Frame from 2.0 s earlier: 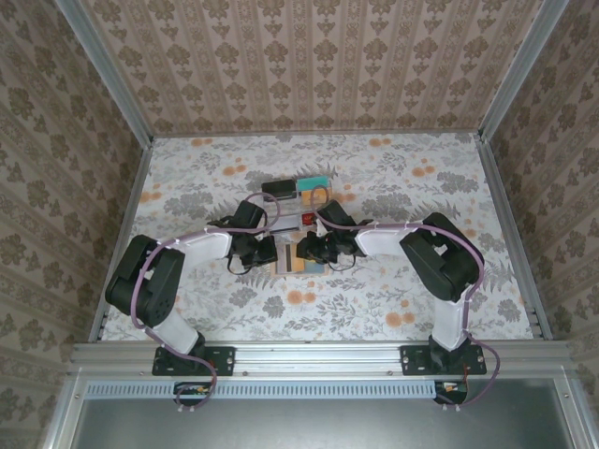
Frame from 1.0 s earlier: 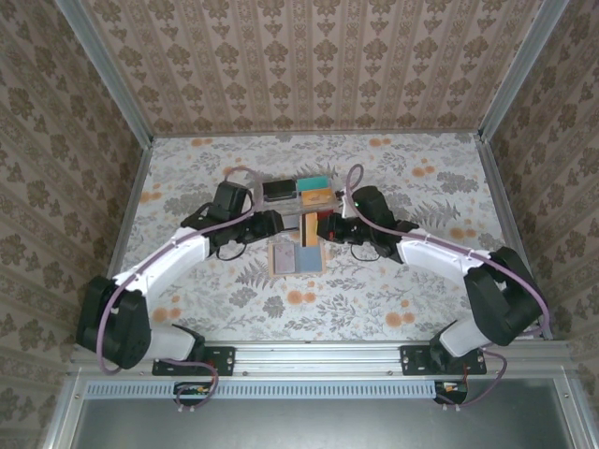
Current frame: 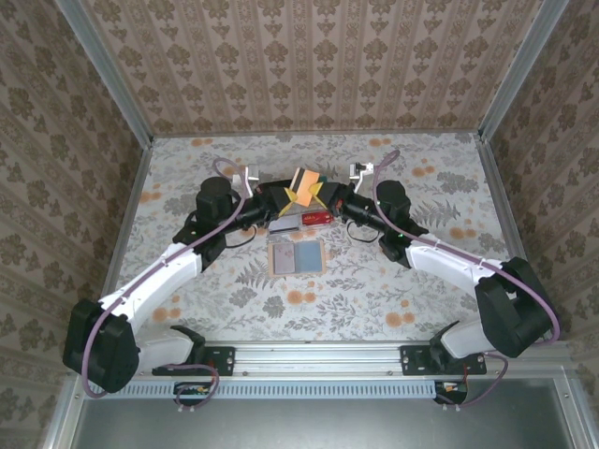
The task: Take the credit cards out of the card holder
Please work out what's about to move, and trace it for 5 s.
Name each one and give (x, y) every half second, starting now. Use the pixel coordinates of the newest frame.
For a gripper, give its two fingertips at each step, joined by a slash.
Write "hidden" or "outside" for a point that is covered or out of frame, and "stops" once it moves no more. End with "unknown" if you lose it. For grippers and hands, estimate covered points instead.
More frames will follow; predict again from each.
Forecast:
orange card with black stripe: (304, 187) (296, 190) (304, 189) (318, 188) (318, 192) (318, 195) stops
robot's left gripper: (295, 197)/(295, 196) (284, 200)/(284, 200) (296, 194)/(296, 194) (316, 181)/(316, 182) (309, 189)/(309, 189) (308, 192)/(308, 192) (308, 191)/(308, 191) (305, 195)/(305, 195) (304, 190)/(306, 196) (282, 161)/(290, 174) (207, 184)/(239, 192)
robot's right gripper: (312, 189)/(312, 189) (318, 190)/(332, 202) (350, 200)/(374, 216) (354, 204)/(377, 220) (353, 204)/(376, 221) (354, 204)/(376, 220) (354, 206)/(377, 222) (353, 207)/(376, 222) (353, 209)/(376, 225) (332, 217)/(358, 227) (283, 253)/(308, 251)

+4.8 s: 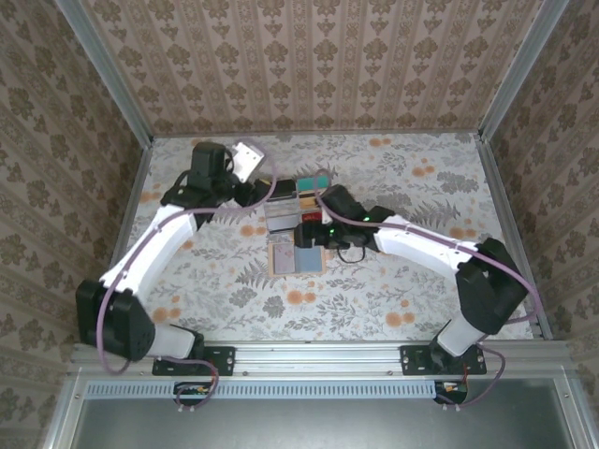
robot's left gripper: (248, 170)/(266, 183) (181, 202)/(218, 198) (202, 234)/(233, 222) (232, 248)/(256, 235) (262, 260)/(277, 252) (260, 259)/(276, 250) (266, 259)/(276, 253) (274, 262)/(283, 256) (276, 263)/(284, 258) (281, 260)/(285, 257) (278, 256)/(278, 256)
robot's right gripper: (299, 239)/(323, 240) (286, 260)/(307, 257) (293, 263)/(313, 259) (298, 262)/(313, 259) (300, 262)/(314, 259) (293, 263)/(314, 259) (297, 264)/(314, 259) (298, 263)/(313, 260) (299, 262)/(314, 259) (298, 261)/(312, 260) (297, 255)/(316, 255)

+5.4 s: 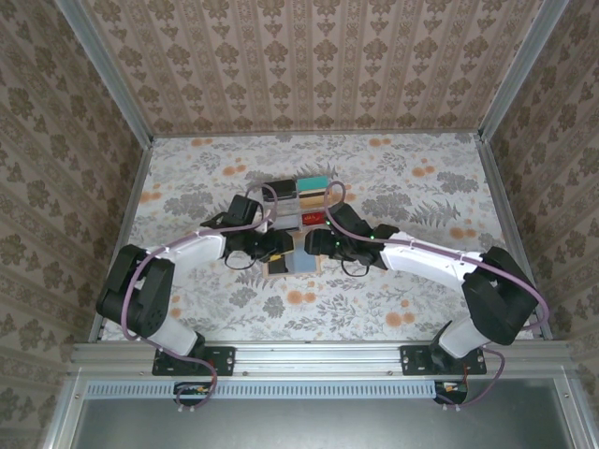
pale pink card: (293, 256) (299, 258) (299, 258) (299, 257) (298, 257) (298, 257) (287, 255) (273, 235) (276, 201) (285, 223) (284, 223)
robot's left gripper: (285, 253)/(294, 249) (288, 249)/(299, 243) (276, 253)/(284, 249) (282, 257)/(288, 254) (286, 260)/(291, 257) (289, 258)/(291, 257) (283, 255)/(283, 255) (267, 239)/(268, 239) (271, 204)/(271, 204) (282, 217)/(282, 217) (281, 213)/(281, 213)
robot's right gripper: (310, 244)/(331, 247) (316, 243)/(334, 246) (300, 256)/(309, 255) (307, 261)/(314, 261) (306, 261)/(313, 261) (306, 261)/(312, 261) (307, 259)/(314, 260) (301, 230)/(321, 234) (325, 220)/(352, 226) (339, 223)/(367, 230) (340, 228)/(368, 235)

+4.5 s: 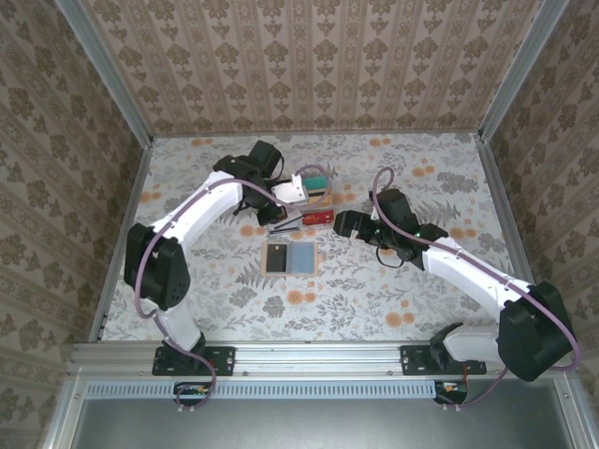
robot's left gripper: (282, 217)/(282, 217) (281, 213)/(281, 213) (279, 215)/(279, 215) (279, 215)/(280, 217) (283, 199)/(284, 209) (230, 169)/(248, 184) (190, 217)/(226, 219) (194, 232)/(227, 225) (209, 233)/(239, 227) (237, 248)/(257, 240) (268, 259)/(274, 257)
robot's right gripper: (339, 223)/(367, 230) (340, 228)/(368, 235) (339, 229)/(367, 237) (337, 224)/(365, 232) (336, 225)/(365, 232) (314, 238)/(344, 239) (279, 255)/(302, 253) (270, 260)/(287, 262) (272, 263)/(290, 265) (280, 254)/(297, 258) (288, 252)/(297, 255)

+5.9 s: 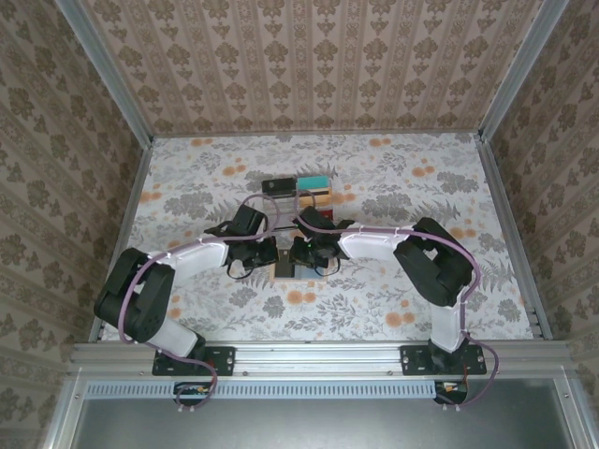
black card: (285, 263) (285, 262) (285, 262) (286, 262) (287, 263) (287, 262) (289, 260) (301, 253) (301, 231) (300, 209) (293, 208)
robot's left gripper: (275, 258)/(275, 258) (276, 258)/(276, 258) (276, 258)/(276, 258) (275, 258)/(276, 258) (273, 259)/(275, 259) (274, 259)/(275, 259) (273, 259)/(275, 259) (268, 253)/(277, 250) (275, 234)/(292, 224) (290, 218)/(296, 209) (294, 210)/(295, 210)
robot's right gripper: (293, 260)/(299, 261) (293, 260)/(298, 261) (292, 259)/(296, 261) (294, 258)/(295, 259) (295, 259)/(300, 261) (292, 257)/(297, 260) (299, 257)/(300, 257) (310, 251)/(311, 251) (310, 225)/(310, 226) (312, 207)/(312, 207) (314, 203)/(315, 204)

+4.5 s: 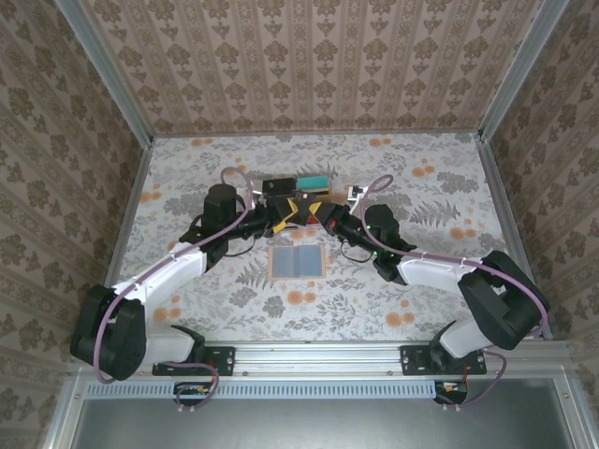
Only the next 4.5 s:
black card: (300, 209) (293, 208) (281, 206) (267, 191) (272, 170) (278, 176) (280, 183) stops
robot's left gripper: (290, 218)/(296, 209) (295, 211)/(295, 211) (270, 215)/(270, 214) (259, 196)/(259, 196) (263, 173)/(263, 173) (269, 176)/(269, 176) (270, 182)/(270, 183) (268, 184)/(268, 185) stops
robot's right gripper: (312, 207)/(312, 207) (314, 203)/(314, 203) (316, 211)/(334, 224) (338, 221)/(364, 231) (343, 221)/(370, 231) (340, 222)/(365, 232) (340, 217)/(365, 227) stops

